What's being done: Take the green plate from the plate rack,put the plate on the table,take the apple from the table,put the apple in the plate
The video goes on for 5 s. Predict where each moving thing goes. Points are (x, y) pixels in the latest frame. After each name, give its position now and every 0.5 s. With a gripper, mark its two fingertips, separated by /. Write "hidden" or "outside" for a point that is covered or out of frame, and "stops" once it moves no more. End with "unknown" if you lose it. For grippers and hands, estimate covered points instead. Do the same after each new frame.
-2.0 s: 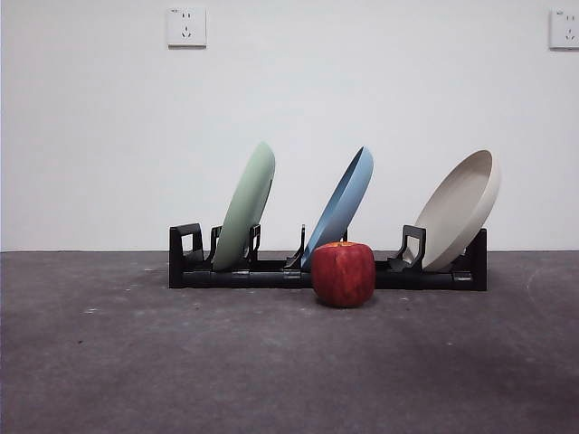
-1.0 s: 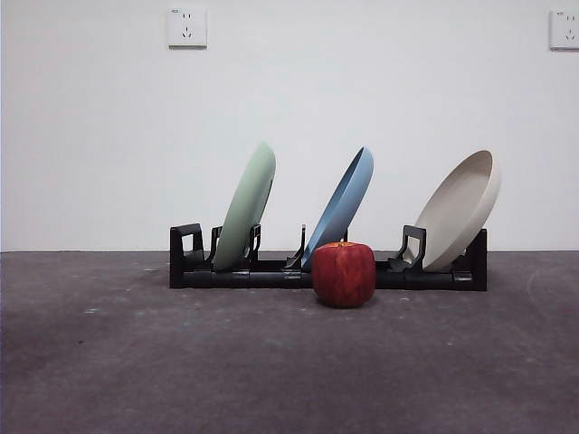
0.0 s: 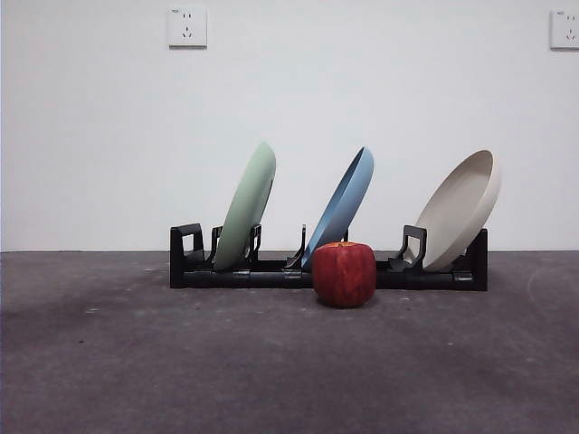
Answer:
green plate: (244, 207) (244, 207) (244, 207) (244, 207) (246, 184) (192, 64) (181, 193) (225, 305) (236, 336) stops
left gripper: outside (201, 91)/(249, 57) (233, 167)/(283, 149) (256, 179)/(270, 180) (251, 149)/(264, 152) (210, 19)/(221, 20) (202, 177)/(207, 193) (228, 308)/(236, 330) (251, 299)/(259, 321) (264, 201)/(274, 226) outside

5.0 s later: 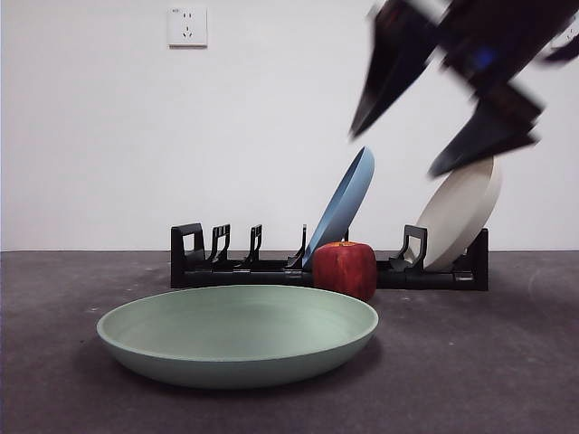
red apple: (344, 274) (344, 274) (344, 274) (349, 272) (244, 242) (241, 297) (237, 298) stops
right gripper: (352, 137)/(431, 175) (308, 238)/(383, 251) (307, 269)/(378, 271) (315, 269)/(381, 267) (197, 244)/(286, 233) (193, 300)/(284, 281) (188, 296)/(290, 290) (265, 100)/(370, 138) outside outside outside

